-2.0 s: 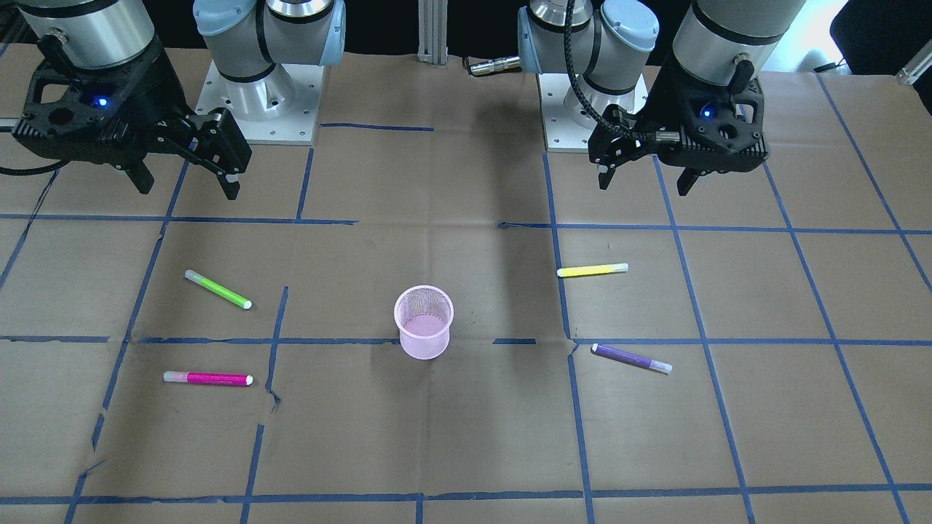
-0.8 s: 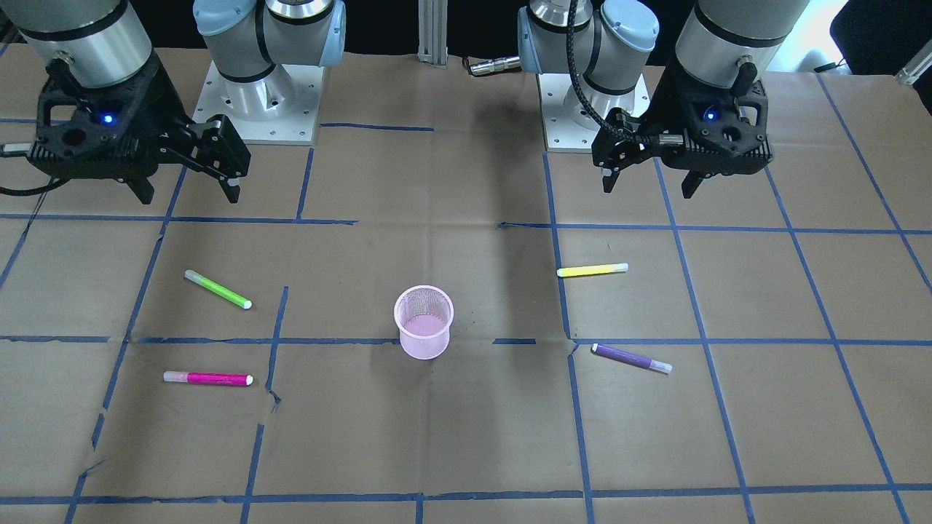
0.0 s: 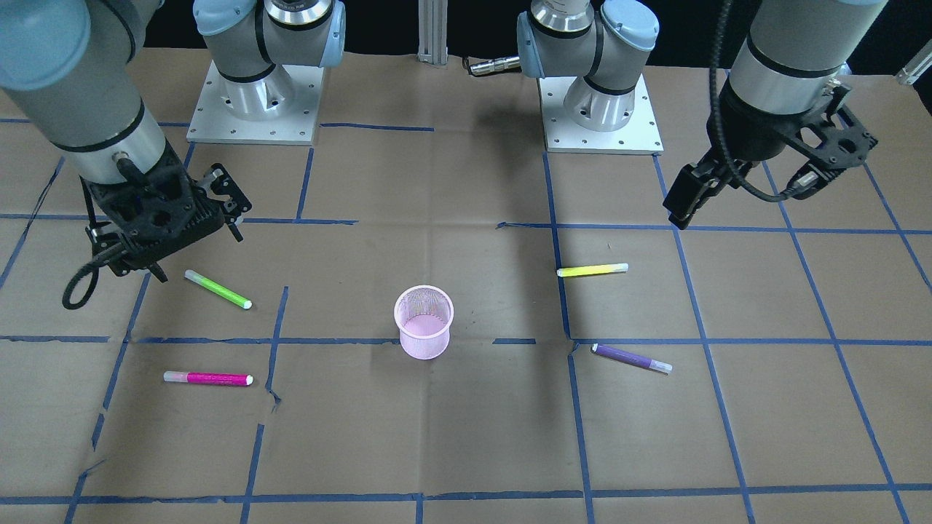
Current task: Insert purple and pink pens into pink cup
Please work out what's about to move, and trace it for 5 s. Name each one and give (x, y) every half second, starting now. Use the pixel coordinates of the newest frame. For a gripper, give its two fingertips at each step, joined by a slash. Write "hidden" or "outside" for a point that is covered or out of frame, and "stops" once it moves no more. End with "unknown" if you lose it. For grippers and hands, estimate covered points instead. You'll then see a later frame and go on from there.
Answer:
robot's left gripper: (725, 188)/(674, 223) (714, 191)/(705, 244) (705, 223)/(730, 283) (671, 291)/(699, 352) (631, 317)/(647, 376) (639, 317)/(645, 373) (643, 317)/(646, 369) (628, 321)/(629, 368) (633, 337)/(632, 383) (623, 339)/(620, 384) (630, 339)/(628, 382)
robot's right gripper: (235, 237)/(165, 272) (238, 287)/(194, 338) (230, 313)/(207, 365) (234, 336)/(215, 387) (240, 347)/(222, 397) (245, 348)/(228, 399) (243, 351)/(230, 397) (244, 349)/(232, 396) (240, 354)/(229, 396) (238, 365)/(231, 391) (239, 367)/(233, 389)

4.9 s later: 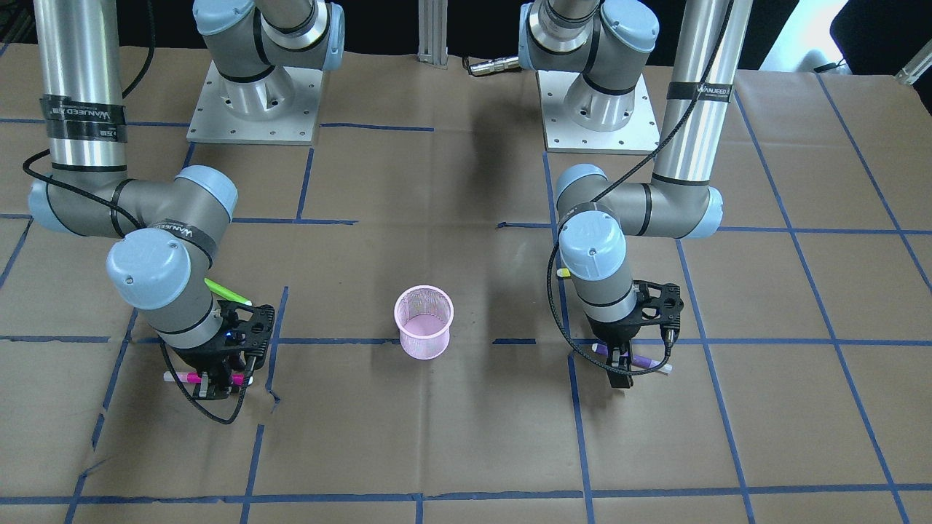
pink pen: (208, 378) (209, 379) (210, 379) (227, 374) (301, 343) (358, 324) (392, 316) (417, 308) (442, 301) (440, 308) (435, 316)
purple pen: (632, 358) (631, 359) (631, 360) (632, 360) (638, 358) (656, 350) (679, 323) (694, 275) (709, 226) (696, 232) (680, 243)
robot's left gripper: (628, 338)/(626, 383) (631, 339)/(628, 380) (626, 349)/(625, 371) (623, 354)/(622, 362) (624, 351)/(624, 359) (653, 338)/(653, 346) (697, 284)/(697, 292) (706, 229)/(707, 238) (704, 215)/(705, 224) (688, 223)/(690, 233) (675, 236)/(677, 246)
robot's right gripper: (239, 367)/(232, 389) (237, 373)/(234, 382) (237, 372)/(234, 381) (249, 370)/(245, 380) (321, 336)/(315, 346) (402, 310)/(395, 320) (457, 298)/(450, 308) (458, 289)/(451, 297) stops

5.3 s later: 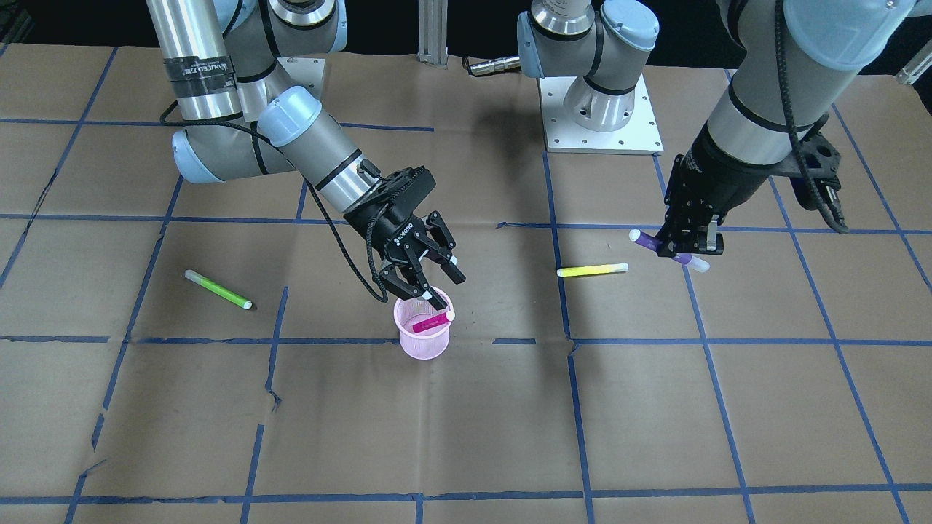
purple pen: (670, 250) (640, 249) (634, 248) (589, 253) (531, 260) (472, 268) (443, 269) (414, 270) (409, 282) (412, 298) (415, 313)
robot's left gripper: (660, 245)/(661, 255) (632, 243)/(633, 253) (628, 240)/(629, 251) (619, 240)/(620, 250) (563, 240)/(564, 251) (473, 259)/(473, 270) (403, 245)/(402, 256) (401, 260)/(401, 270) (406, 274)/(405, 283) (411, 289)/(411, 298) (425, 296)/(425, 310)
robot's right gripper: (459, 284)/(443, 306) (446, 294)/(411, 338) (374, 272)/(320, 317) (259, 195)/(181, 213) (223, 138)/(145, 133) (238, 134)/(165, 129) (246, 148)/(172, 147) (251, 150)/(177, 150) (249, 145)/(174, 146) stops

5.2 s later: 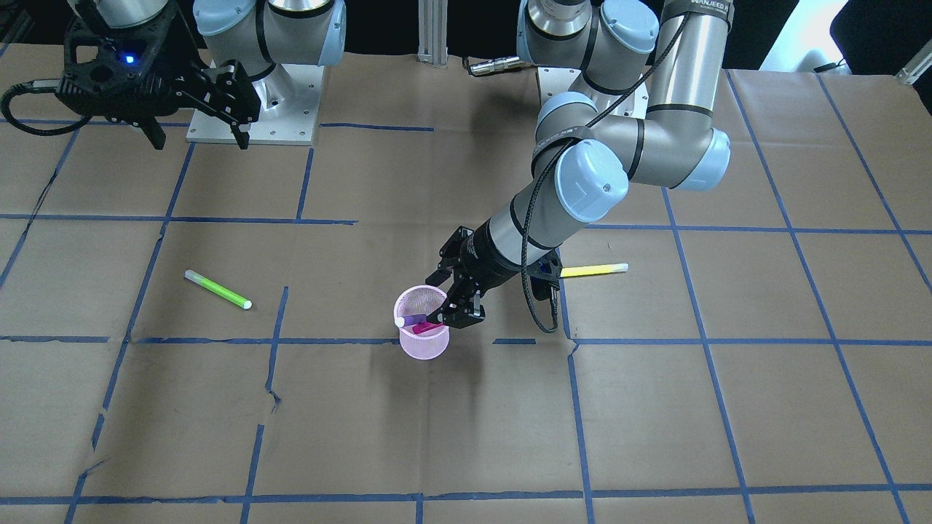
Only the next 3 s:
robot's left gripper: (429, 287)/(430, 319) (483, 276)/(482, 322) (586, 257)/(560, 294) (621, 235)/(563, 255) (638, 210)/(576, 213) (666, 182)/(601, 182) (674, 179)/(605, 179)

